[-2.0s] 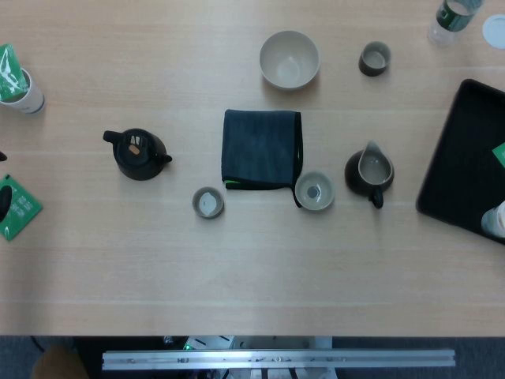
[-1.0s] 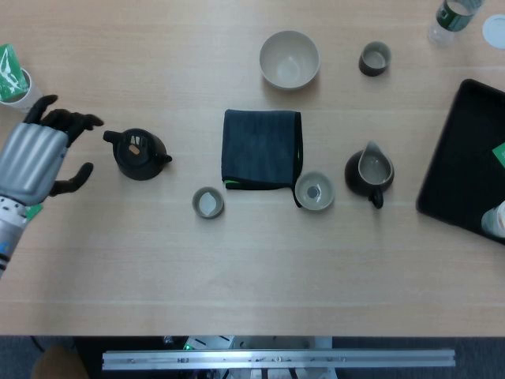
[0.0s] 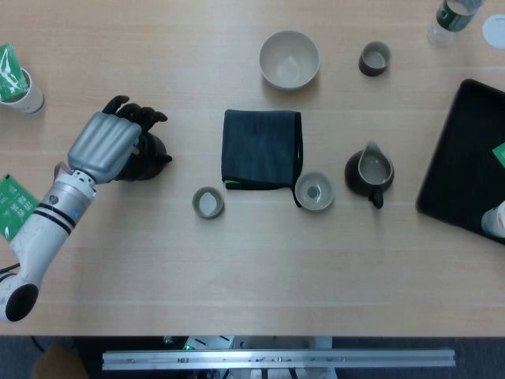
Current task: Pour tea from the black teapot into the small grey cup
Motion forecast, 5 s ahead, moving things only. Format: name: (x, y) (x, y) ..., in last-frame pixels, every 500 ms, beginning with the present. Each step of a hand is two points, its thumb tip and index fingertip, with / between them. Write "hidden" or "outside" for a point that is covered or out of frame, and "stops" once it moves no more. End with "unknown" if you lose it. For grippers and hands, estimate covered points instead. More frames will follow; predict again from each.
black teapot: (139, 153) (139, 153) (139, 153) (139, 153) (136, 159) (133, 171) (134, 173) (135, 174) (130, 171) (125, 159) (118, 156)
five-fingered robot hand: (144, 150)/(166, 119) (151, 140)/(157, 134) (148, 138)/(145, 136) (146, 139)/(137, 140) (145, 139)/(132, 145) (143, 140)/(132, 150) (143, 144)/(132, 155) (142, 148)/(132, 158) (140, 150)/(130, 156) (156, 150)/(129, 144) (143, 141)/(121, 134)

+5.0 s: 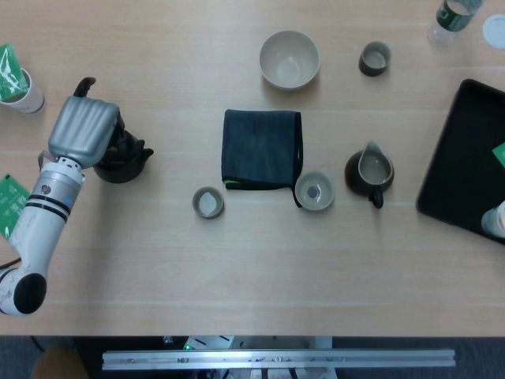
black teapot: (118, 156) (114, 150) (102, 141) (120, 153) (129, 160) (150, 171) (153, 173) (158, 176) (164, 180) stops
five-fingered robot hand: (143, 141)/(121, 134) (133, 120)/(114, 130) (122, 119)/(109, 128) (129, 122)/(116, 132) (142, 137)/(125, 142) (158, 149)/(145, 157) (179, 163)/(161, 167) (188, 170)/(170, 174) (196, 176)/(178, 180) (200, 178)/(182, 183) (202, 180)/(184, 184)

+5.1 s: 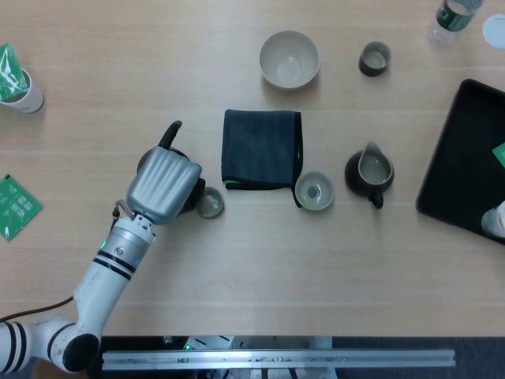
black teapot: (168, 178) (171, 179) (173, 179) (174, 177) (174, 177) (174, 178) (173, 172) (166, 158) (156, 151) (148, 154) (138, 153)
five-fingered robot hand: (203, 180)/(184, 184) (207, 186)/(188, 188) (211, 190)/(191, 191) (213, 190)/(193, 191) (214, 189)/(193, 190) (209, 182)/(190, 185) (205, 171)/(185, 174) (184, 147)/(168, 152) (163, 133)/(150, 139) (154, 137)/(139, 137) (146, 138)/(134, 136)

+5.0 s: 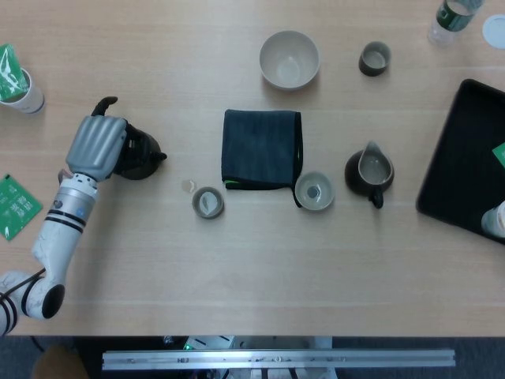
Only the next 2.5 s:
five-fingered robot hand: (146, 138)/(133, 136) (148, 134)/(140, 131) (144, 132)/(146, 127) (96, 143)/(107, 133) (45, 169)/(55, 158) (15, 177)/(24, 165)

